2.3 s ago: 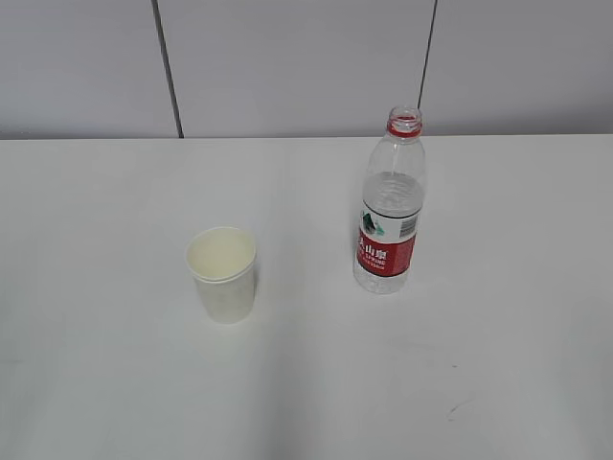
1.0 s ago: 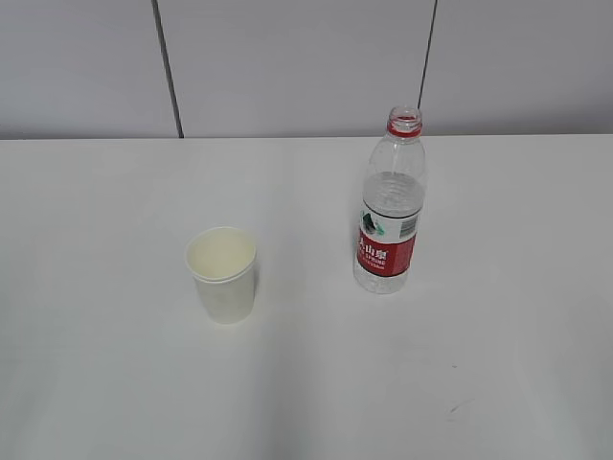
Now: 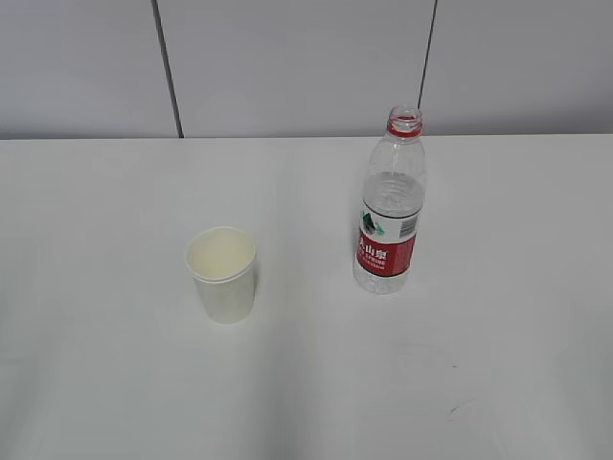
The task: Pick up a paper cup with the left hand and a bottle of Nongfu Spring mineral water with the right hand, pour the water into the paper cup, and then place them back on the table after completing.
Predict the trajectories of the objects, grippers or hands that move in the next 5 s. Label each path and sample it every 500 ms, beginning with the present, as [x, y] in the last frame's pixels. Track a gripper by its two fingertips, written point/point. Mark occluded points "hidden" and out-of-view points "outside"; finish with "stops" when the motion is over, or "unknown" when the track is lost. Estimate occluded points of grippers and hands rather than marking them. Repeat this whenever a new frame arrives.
robot's left gripper: outside outside outside outside [41, 204]/[92, 218] [120, 276]/[161, 298] [167, 295]/[203, 323] [191, 274]/[232, 301] [216, 264]/[255, 291] [220, 268]/[249, 288] [224, 273]/[251, 294]
robot's right gripper: outside outside outside outside outside outside outside outside outside outside [610, 232]/outside

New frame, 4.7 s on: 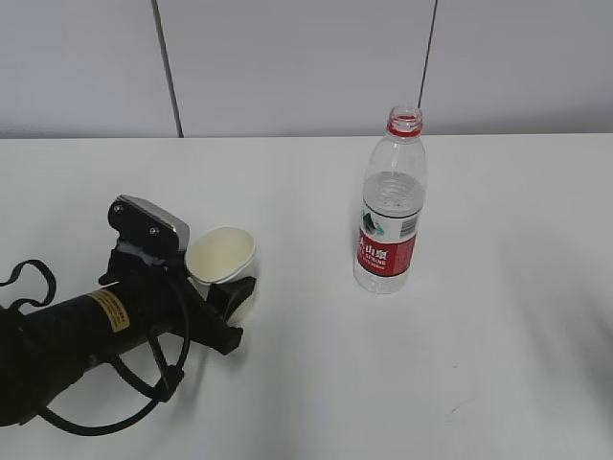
white paper cup: [223, 274] [227, 280] [231, 283] [247, 284] [265, 282] [271, 285] [277, 287] [291, 295] [299, 303] [301, 311] [302, 316]
clear water bottle with red label: [391, 207] [391, 207] [391, 207] [391, 207] [390, 207] [388, 206] [386, 206] [377, 189] [372, 186] [370, 189] [369, 191]
robot's left gripper: [220, 268]/[248, 287] [223, 275]/[249, 297] [229, 279]/[255, 303] [251, 277]/[274, 302] [272, 273]/[293, 298] [280, 270]/[300, 296] [275, 278]/[295, 303] [289, 286]/[307, 313] [301, 293]/[315, 324] [303, 303]/[316, 336] [304, 305]/[316, 338]
robot's right gripper: outside [555, 239]/outside [459, 264]/[503, 239] [411, 272]/[453, 252] [387, 242]/[425, 218] [360, 236]/[396, 210] [358, 236]/[382, 219] [360, 217]/[379, 196] [362, 205]/[377, 176] [369, 189]/[382, 159] [373, 188]/[381, 157]

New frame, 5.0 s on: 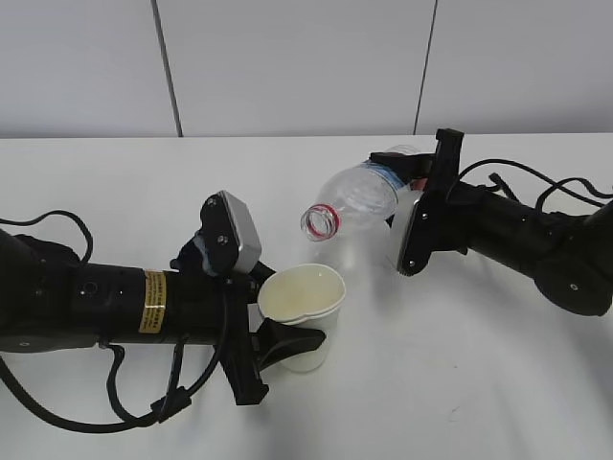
white paper cup: [302, 316] [301, 317] [301, 319] [301, 322] [299, 323] [290, 312] [269, 284] [248, 255] [238, 246] stops
clear water bottle with red label: [369, 191] [369, 196] [367, 195] [365, 189] [365, 188] [369, 185] [377, 178] [386, 171] [384, 183] [379, 201] [376, 211]
robot's left gripper: [304, 305]/[316, 338] [302, 306]/[314, 339] [302, 307]/[314, 340] [302, 310]/[313, 344] [301, 311]/[312, 344] [300, 310]/[312, 343] [299, 266]/[314, 295] [251, 237]/[271, 256] [241, 241]/[263, 256] [238, 246]/[259, 261] [229, 253]/[261, 274]
robot's right gripper: [373, 188]/[381, 157] [375, 187]/[380, 157] [376, 179]/[378, 150] [375, 171]/[377, 143] [375, 171]/[377, 143] [375, 169]/[377, 140] [369, 201]/[383, 171] [367, 193]/[389, 178] [358, 212]/[378, 197] [353, 231]/[372, 216] [345, 246]/[375, 220]

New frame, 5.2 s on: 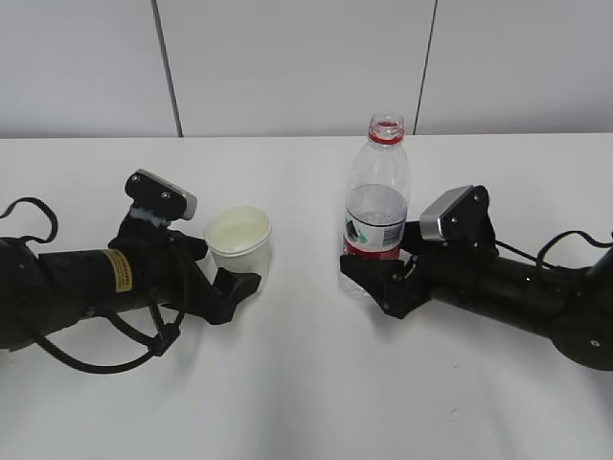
robot's left gripper: [218, 258]/[252, 281] [175, 269]/[211, 294] [79, 226]/[123, 238] [6, 208]/[58, 220] outside/[42, 248] outside outside outside stops
robot's right gripper: [349, 259]/[380, 232] [427, 273]/[468, 255] [470, 211]/[514, 209] [519, 210]/[569, 209] [548, 221]/[601, 215] [604, 253]/outside outside outside outside stops

